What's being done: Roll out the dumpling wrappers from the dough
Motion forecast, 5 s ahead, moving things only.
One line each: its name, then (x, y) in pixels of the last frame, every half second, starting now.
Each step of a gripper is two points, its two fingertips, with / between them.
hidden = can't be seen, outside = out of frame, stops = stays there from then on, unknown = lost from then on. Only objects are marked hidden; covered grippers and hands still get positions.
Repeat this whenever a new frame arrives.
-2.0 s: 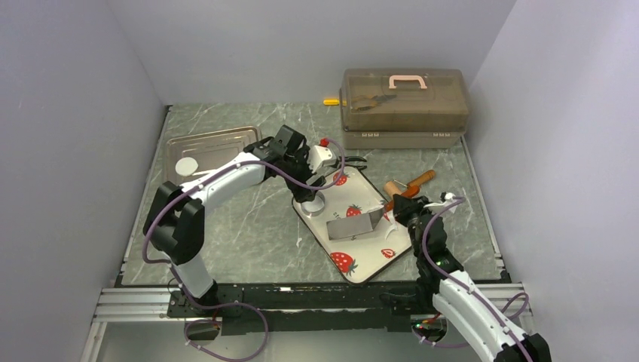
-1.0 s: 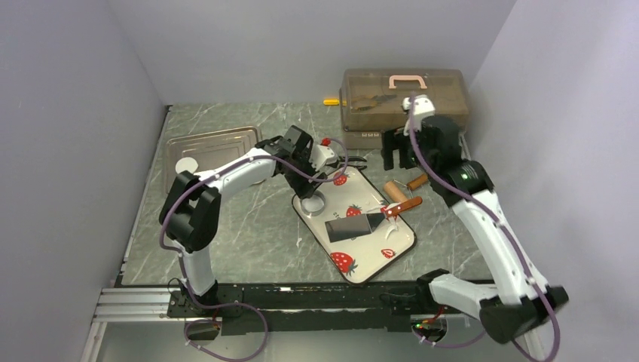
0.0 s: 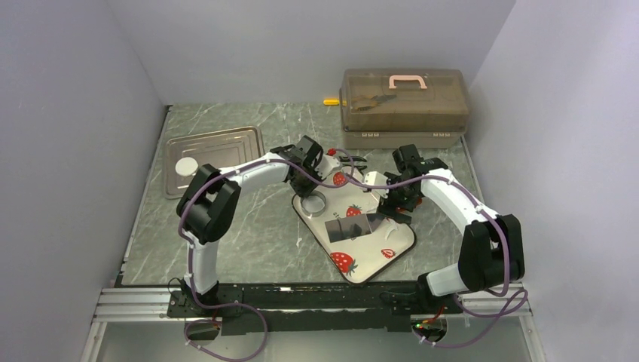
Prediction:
metal spatula with wooden handle: (366, 220) (366, 220) (362, 200) (365, 166) (351, 167) (346, 178) (348, 181) (349, 179) (352, 175) stops
metal ring cutter: (313, 204) (313, 205) (307, 185) (304, 146) (305, 135) (307, 131) (304, 131) (304, 135) (306, 141) (301, 136) (300, 141)
round white dough wrapper: (313, 206) (313, 206) (307, 186) (302, 147) (299, 138) (300, 136) (298, 136) (298, 139) (300, 143) (294, 139) (293, 144)
robot's left gripper: (308, 196)/(309, 197) (309, 197)/(309, 197) (303, 181)/(303, 181) (297, 137)/(297, 137) (301, 126)/(301, 126) (306, 122)/(306, 122) (303, 123)/(303, 123) (302, 125)/(302, 125) (304, 129)/(304, 129) (299, 127)/(299, 127) (296, 126)/(296, 126)
robot's right gripper: (398, 222)/(403, 198) (401, 217)/(403, 207) (401, 212)/(402, 205) (393, 193)/(398, 187) (376, 204)/(381, 198) (372, 213)/(376, 207) (378, 218)/(382, 212) (379, 217)/(383, 211) (378, 208)/(383, 202) (380, 214)/(385, 208) (381, 214)/(385, 207)

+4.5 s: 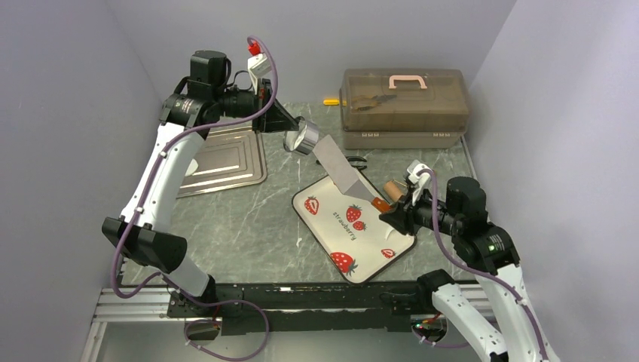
metal ring cutter: (301, 136) (300, 141) (299, 146) (297, 146) (297, 147) (298, 150) (308, 154) (304, 153) (305, 148) hidden hidden
round white dough wrapper: (294, 139) (293, 144) (292, 149) (292, 149) (292, 150) (294, 151) (308, 155) (305, 155) (306, 151) hidden hidden
robot's left gripper: (299, 127)/(299, 127) (296, 126)/(296, 126) (298, 136)/(298, 136) (296, 135)/(296, 135) (295, 137)/(295, 137) (296, 138)/(296, 138) (305, 141)/(305, 141) (302, 140)/(302, 140) (302, 131)/(302, 131) (310, 134)/(310, 134) (315, 141)/(315, 141)
robot's right gripper: (380, 214)/(385, 209) (381, 214)/(385, 207) (381, 208)/(386, 202) (387, 209)/(393, 204) (380, 210)/(385, 204) (382, 207)/(387, 201) (384, 210)/(389, 205) (381, 208)/(387, 204) (380, 205)/(386, 202) (372, 206)/(377, 202) (366, 200)/(372, 196)

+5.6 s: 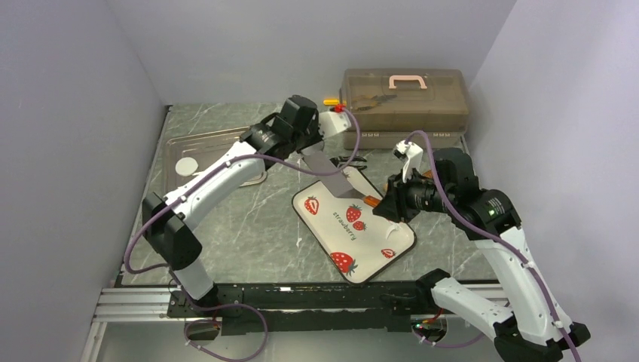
metal spatula with wooden handle: (347, 184) (386, 188) (369, 194) (361, 187) (356, 192) (354, 199) (356, 196) (352, 190) (360, 195) (352, 196) (345, 196)
metal ring cutter: (310, 150) (310, 185) (318, 173) (317, 164) (313, 156) (316, 156) (312, 140) (326, 172) (314, 161) hidden hidden
round white dough wrapper: hidden (310, 188) (316, 176) (314, 168) (308, 159) (312, 156) (310, 141) hidden hidden hidden hidden
robot's left gripper: (307, 132)/(307, 132) (306, 178)/(306, 178) (315, 165)/(315, 165) (315, 157)/(315, 157) (310, 149)/(310, 149) (313, 151)/(313, 151) (309, 132)/(309, 132) (330, 158)/(330, 158) (312, 144)/(312, 144) (307, 145)/(307, 145) (306, 145)/(306, 145)
robot's right gripper: (375, 209)/(380, 205) (401, 210)/(409, 209) (388, 217)/(394, 216) (383, 215)/(388, 212) (385, 223)/(390, 220) (373, 220)/(378, 217) (380, 222)/(385, 220) (371, 211)/(376, 210) (379, 220)/(386, 218) (378, 219)/(383, 216) (365, 218)/(370, 214)

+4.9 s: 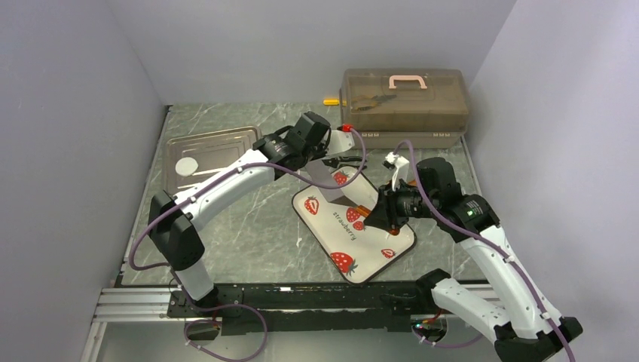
metal spatula with wooden handle: (344, 196) (353, 192) (362, 188) (372, 187) (371, 184) (366, 178) (357, 174) (348, 175) (339, 178) (331, 180) (323, 176)
metal ring cutter: hidden hidden hidden (273, 179) (301, 178) (326, 215) (332, 218) stops
robot's left gripper: (305, 145)/(305, 145) (313, 144)/(313, 144) (291, 135)/(291, 135) (269, 172)/(269, 172) (296, 173)/(296, 173) (317, 202)/(322, 210) (291, 172)/(295, 178) (279, 191)/(284, 195) (290, 186)/(295, 190) (290, 186)/(295, 190) (283, 184)/(289, 188)
robot's right gripper: (365, 220)/(370, 217) (368, 206)/(374, 203) (377, 206)/(383, 204) (381, 202)/(388, 200) (378, 197)/(385, 195) (375, 190)/(381, 187) (369, 185)/(375, 182) (359, 183)/(365, 179) (352, 186)/(357, 182) (340, 191)/(346, 187) (341, 186)/(345, 181)

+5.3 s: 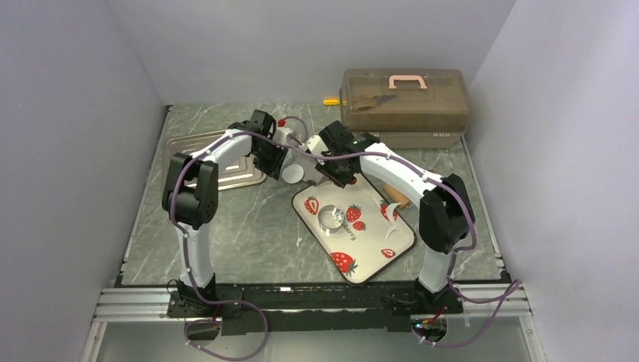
metal spatula with wooden handle: (318, 174) (310, 175) (308, 171) (309, 163) (312, 164) (313, 172) (312, 181) (308, 191) (299, 208) (282, 240) (271, 260)
round white dough wrapper: (293, 174) (289, 174) (285, 177) (283, 180) (283, 180) (282, 182) (279, 190) (276, 200) (270, 215) (257, 251) (250, 270)
robot's left gripper: (274, 176)/(279, 179) (276, 178)/(281, 180) (267, 170)/(278, 175) (259, 166)/(269, 170) (264, 190)/(271, 194) (264, 189)/(271, 193) (263, 187)/(270, 191) (264, 186)/(271, 191) (255, 187)/(263, 191) (251, 191)/(258, 196) (249, 190)/(257, 195)
robot's right gripper: (338, 185)/(341, 179) (329, 187)/(332, 181) (327, 186)/(331, 180) (325, 180)/(329, 175) (342, 176)/(345, 170) (345, 181)/(346, 174) (342, 190)/(343, 183) (335, 195)/(336, 188) (333, 209)/(333, 201) (326, 242)/(325, 235) (315, 267)/(314, 259)

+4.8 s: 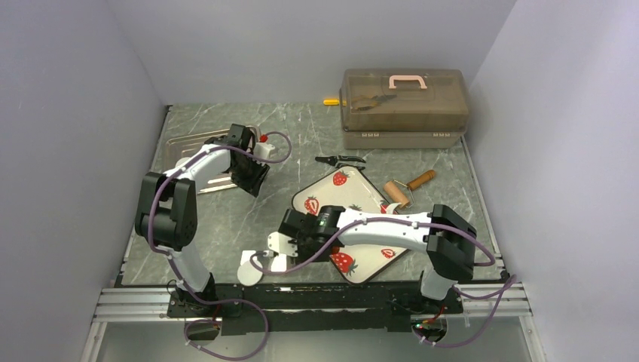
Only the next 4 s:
metal spatula with wooden handle: (272, 260) (271, 259) (267, 240) (258, 189) (250, 145) (253, 130) (295, 112) (359, 172) (362, 211)
round white dough wrapper: (250, 273) (250, 266) (249, 240) (245, 186) (238, 145) (221, 168) stops
robot's left gripper: (250, 191)/(258, 195) (249, 190)/(256, 195) (240, 178)/(249, 183) (192, 151)/(205, 153) (187, 158)/(201, 160) (186, 158)/(200, 160) (184, 158)/(203, 160) (198, 155)/(217, 157) (205, 163)/(222, 165)
robot's right gripper: (318, 259)/(317, 251) (314, 270)/(313, 262) (314, 247)/(315, 239) (290, 181)/(293, 174) (274, 164)/(274, 158) (275, 138)/(274, 133) (311, 129)/(316, 123) (372, 225)/(379, 222) (354, 217)/(384, 209)

